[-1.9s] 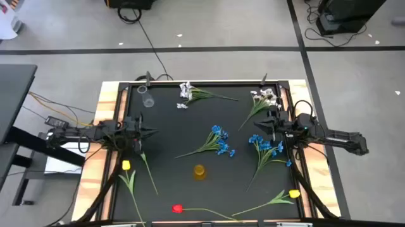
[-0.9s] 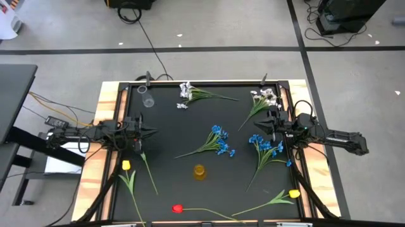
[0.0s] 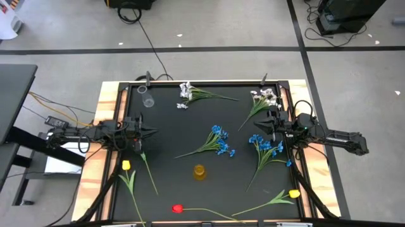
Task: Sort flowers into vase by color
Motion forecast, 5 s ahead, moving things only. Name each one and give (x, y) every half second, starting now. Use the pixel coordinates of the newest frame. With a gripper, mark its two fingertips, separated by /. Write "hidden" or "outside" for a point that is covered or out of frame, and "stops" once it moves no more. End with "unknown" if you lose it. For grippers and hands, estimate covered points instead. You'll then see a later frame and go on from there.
robot's left gripper: (158, 131)/(158, 132) (158, 131)/(158, 132) (157, 125)/(157, 126) (156, 124)/(156, 125) (155, 122)/(154, 123) (155, 125)/(155, 125) (161, 131)/(162, 131) (152, 151)/(155, 151) (138, 158)/(142, 158) (138, 155)/(142, 154) (144, 157)/(148, 157)
robot's right gripper: (254, 123)/(254, 122) (254, 123)/(254, 122) (254, 123)/(254, 122) (255, 114)/(255, 114) (260, 106)/(260, 106) (262, 102)/(262, 102) (257, 108)/(258, 107) (255, 109)/(255, 109) (252, 113)/(253, 113) stops

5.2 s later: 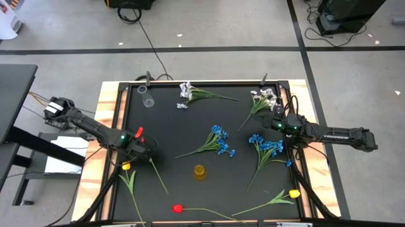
red tulip: (151, 160) (151, 160) (149, 161) (152, 152) (165, 127) (179, 106) (179, 104) (179, 105) (180, 105) stops
robot's left gripper: (146, 157)/(149, 156) (142, 155)/(150, 153) (147, 154)/(149, 153) (153, 145)/(154, 145) (170, 118)/(170, 118) (180, 104)/(180, 105) (180, 106)/(180, 106) (180, 105)/(180, 106) (181, 105)/(181, 106) (174, 97)/(175, 106) (158, 95)/(159, 107)
robot's right gripper: (251, 114)/(251, 114) (250, 115)/(251, 115) (250, 114)/(251, 114) (250, 114)/(250, 114) (247, 107)/(247, 106) (227, 107)/(228, 104) (195, 110)/(197, 104) (179, 114)/(181, 107) (177, 112)/(178, 109) (179, 107)/(179, 106) (181, 110)/(181, 109)

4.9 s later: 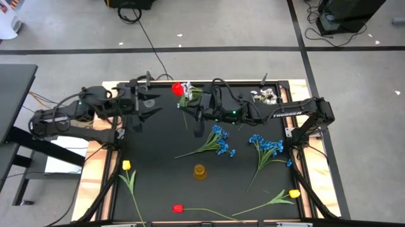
red tulip: (182, 102) (184, 118) (188, 143) (192, 152) (195, 155) (199, 154) (203, 154) (202, 154) (203, 151) stops
robot's right gripper: (181, 107)/(181, 107) (183, 121)/(183, 120) (190, 152)/(190, 152) (191, 158)/(191, 157) (193, 159)/(193, 158) (196, 159)/(194, 152) (196, 166)/(193, 156) (201, 163)/(195, 147) (196, 143)/(193, 127) (191, 119)/(192, 107) (207, 106)/(215, 97)

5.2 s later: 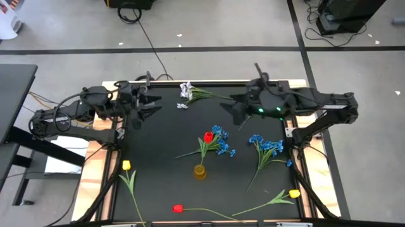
blue flower bunch: (211, 144) (211, 144) (211, 144) (211, 144) (211, 144) (212, 144) (211, 141) (208, 126) (202, 101) (197, 77) (193, 76)
robot's left gripper: (161, 97)/(161, 106) (163, 100)/(163, 110) (176, 117)/(179, 126) (186, 126)/(189, 135) (198, 138)/(199, 145) (201, 149)/(202, 156) (201, 147)/(202, 149) (197, 140)/(197, 141) (187, 120)/(187, 121) (189, 92)/(189, 93) (188, 98)/(188, 99)
robot's right gripper: (222, 104)/(232, 96) (235, 113)/(246, 106) (247, 115)/(260, 108) (249, 126)/(262, 121) (250, 133)/(261, 128) (250, 133)/(262, 128) (251, 133)/(262, 128) (251, 131)/(262, 125) (251, 126)/(261, 120) (226, 116)/(233, 108) (197, 107)/(201, 96)

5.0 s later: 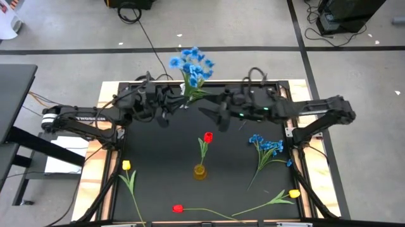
blue flower bunch: (192, 76) (197, 83) (199, 86) (200, 88) (227, 85) (239, 110) (227, 127) (215, 145) (205, 159) (203, 159) (201, 160)
robot's left gripper: (188, 97)/(188, 98) (190, 104)/(190, 105) (190, 104)/(190, 105) (188, 105)/(188, 110) (168, 109)/(168, 116) (157, 104)/(157, 112) (156, 101)/(156, 110) (159, 102)/(159, 111) stops
robot's right gripper: (199, 108)/(202, 96) (185, 103)/(187, 94) (185, 98)/(186, 96) (189, 99)/(189, 98) (218, 96)/(218, 95) (229, 122)/(229, 122) (216, 153)/(216, 152) (212, 159)/(212, 158) (195, 167)/(195, 166) (194, 164)/(194, 163) (196, 161)/(195, 159)

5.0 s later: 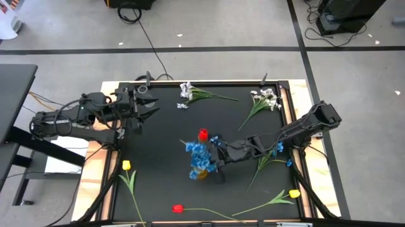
blue flower bunch: (201, 160) (202, 164) (202, 169) (203, 171) (205, 171) (205, 173) (205, 175) stops
blue flower bunch: (266, 157) (266, 157) (266, 157) (266, 157) (266, 157) (266, 157) (266, 157) (266, 157) (266, 156) (267, 155) (253, 143)
robot's right gripper: (196, 161)/(195, 159) (199, 168)/(198, 159) (210, 169)/(208, 158) (223, 161)/(224, 150) (241, 150)/(244, 141) (251, 159)/(258, 154) (256, 162)/(265, 162) (258, 164)/(267, 165) (257, 160)/(266, 162) (258, 160)/(262, 161) (245, 147)/(247, 148)

